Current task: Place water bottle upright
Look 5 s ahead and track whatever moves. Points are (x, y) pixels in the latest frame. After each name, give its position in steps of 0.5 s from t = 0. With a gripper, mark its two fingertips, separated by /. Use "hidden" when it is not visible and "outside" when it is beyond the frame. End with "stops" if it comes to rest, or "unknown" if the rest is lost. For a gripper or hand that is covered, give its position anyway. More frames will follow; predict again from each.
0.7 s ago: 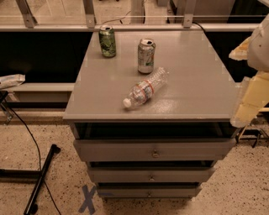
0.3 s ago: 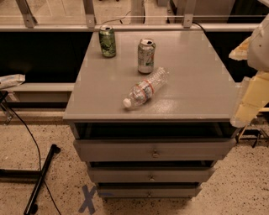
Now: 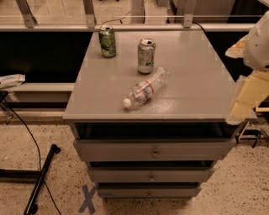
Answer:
clear plastic water bottle: (147, 88) (147, 88) (147, 88) (147, 88) (147, 88) (147, 88) (147, 88) (146, 87) (143, 84) (144, 78) (153, 60)
gripper with yellow fingers: (231, 122)/(226, 54) (197, 103)/(186, 42) (176, 93)/(162, 36) (165, 91)/(147, 37) (161, 93)/(136, 46) (160, 97)/(128, 57) (162, 102)/(126, 68) (159, 104)/(124, 77) (148, 99)/(125, 80) (143, 92)/(128, 78) (150, 72)/(136, 56)

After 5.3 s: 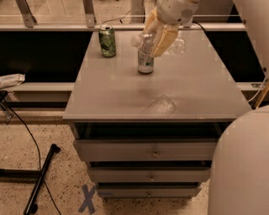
clear plastic water bottle: (160, 45) (168, 37) (167, 36) (170, 38) (176, 42) (182, 45) (183, 50) (178, 57) (175, 66) (175, 75) (176, 75)
gripper with yellow fingers: (154, 56)/(142, 37) (158, 46)/(153, 26) (156, 45)/(152, 25) (160, 45)/(156, 27) (166, 43)/(166, 29) (173, 42)/(175, 32) (174, 45)/(177, 36) (169, 54)/(172, 44) (166, 63)/(170, 52) (165, 74)/(169, 63) (166, 84)/(172, 62)

